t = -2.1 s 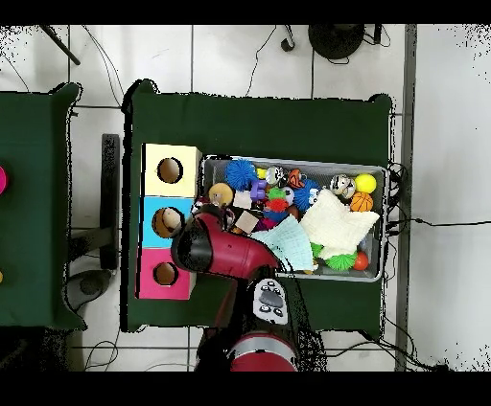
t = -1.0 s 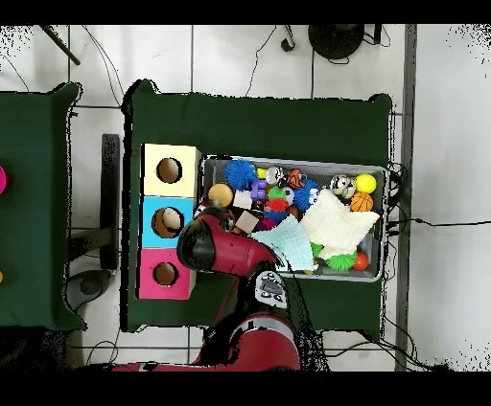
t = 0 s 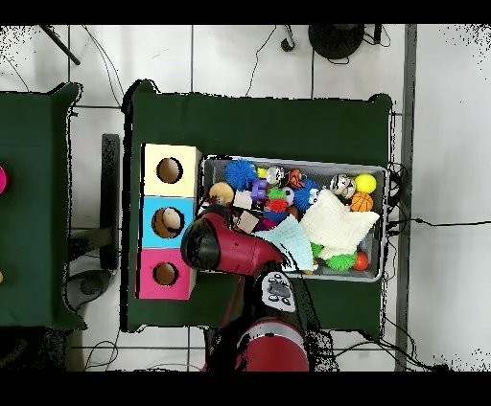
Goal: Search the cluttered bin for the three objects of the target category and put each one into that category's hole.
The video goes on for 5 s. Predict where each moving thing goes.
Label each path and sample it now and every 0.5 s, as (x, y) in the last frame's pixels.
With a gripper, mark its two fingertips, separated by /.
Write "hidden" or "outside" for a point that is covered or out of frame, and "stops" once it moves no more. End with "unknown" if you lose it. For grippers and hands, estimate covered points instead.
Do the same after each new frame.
gripper: (220, 198)/(229, 202) (221, 195)/(229, 199) (214, 197)/(222, 200) (209, 195)/(218, 198) (201, 185)/(210, 188) (204, 177)/(213, 181) (211, 168)/(221, 172) (217, 165)/(225, 170) (210, 172)/(219, 177) (199, 172)/(208, 176) (197, 171)/(206, 176)

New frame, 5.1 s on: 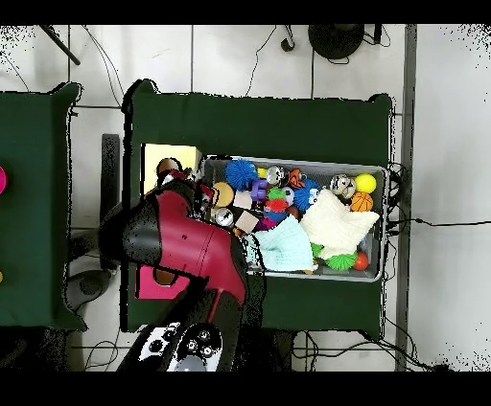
blue and silver drink can: hidden hidden hidden (189, 205) (181, 208) (176, 211) (173, 213) (171, 215) (170, 217) stops
gripper: (198, 170)/(207, 175) (206, 170)/(215, 176) (203, 187)/(211, 192) (192, 199)/(200, 203) (183, 201)/(191, 205) (178, 201)/(192, 209) (176, 204)/(190, 211) (174, 206)/(188, 214) (165, 207)/(180, 214) (163, 208)/(178, 215) (173, 207)/(189, 215)

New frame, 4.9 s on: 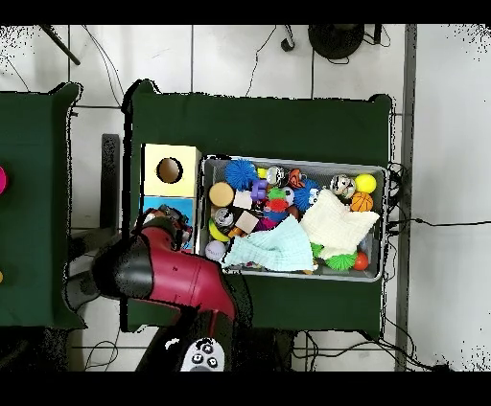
gripper: (172, 207)/(187, 214) (196, 207)/(211, 216) (231, 220)/(245, 229) (242, 233)/(256, 241) (245, 235)/(260, 242) (244, 235)/(259, 241) (242, 234)/(257, 240) (242, 231)/(256, 236) (253, 240)/(267, 244) (263, 247)/(276, 251) (265, 249)/(277, 252)

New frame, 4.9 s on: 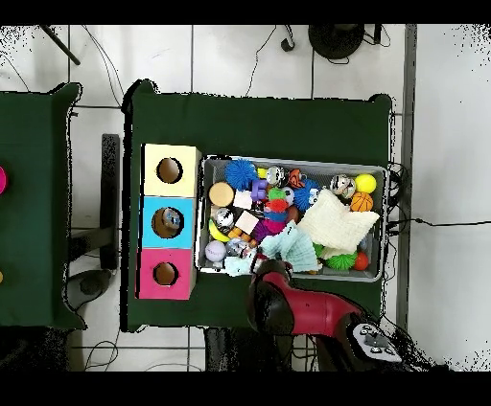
light blue cloth: (282, 251) (282, 251) (284, 251) (288, 246) (297, 235) (308, 220) (311, 203) (311, 193) (309, 187) stops
gripper: (265, 249)/(278, 252) (271, 250)/(271, 250) (274, 248)/(274, 248) (285, 241)/(285, 241) (307, 228)/(307, 228) (324, 208)/(324, 208) (325, 192)/(325, 192) (323, 178)/(323, 178) (321, 171)/(332, 171) (317, 174)/(334, 174) (302, 174)/(319, 173)

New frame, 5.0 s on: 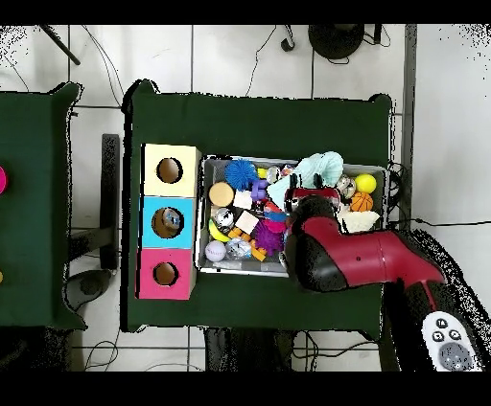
gripper: (302, 174)/(319, 173) (277, 181)/(294, 180) (265, 205)/(281, 204) (267, 227)/(282, 227) (262, 237)/(277, 238) (251, 237)/(266, 238) (243, 235)/(258, 237) (236, 235)/(250, 237) stops

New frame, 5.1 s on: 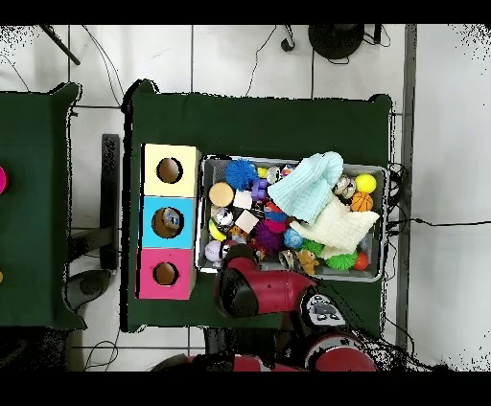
crushed pale blue can: (238, 247) (236, 247) (236, 247) (236, 248) (236, 250) (236, 253) (238, 256) (237, 257) (242, 260) (248, 263) (252, 265)
gripper: (235, 233)/(249, 235) (234, 231)/(248, 234) (234, 231)/(248, 234) (233, 230)/(246, 233) (227, 227)/(241, 231) (225, 230)/(238, 234) (222, 234)/(235, 237) (224, 237)/(237, 241) (229, 243)/(242, 248) (242, 249)/(256, 255) (252, 248)/(266, 254)

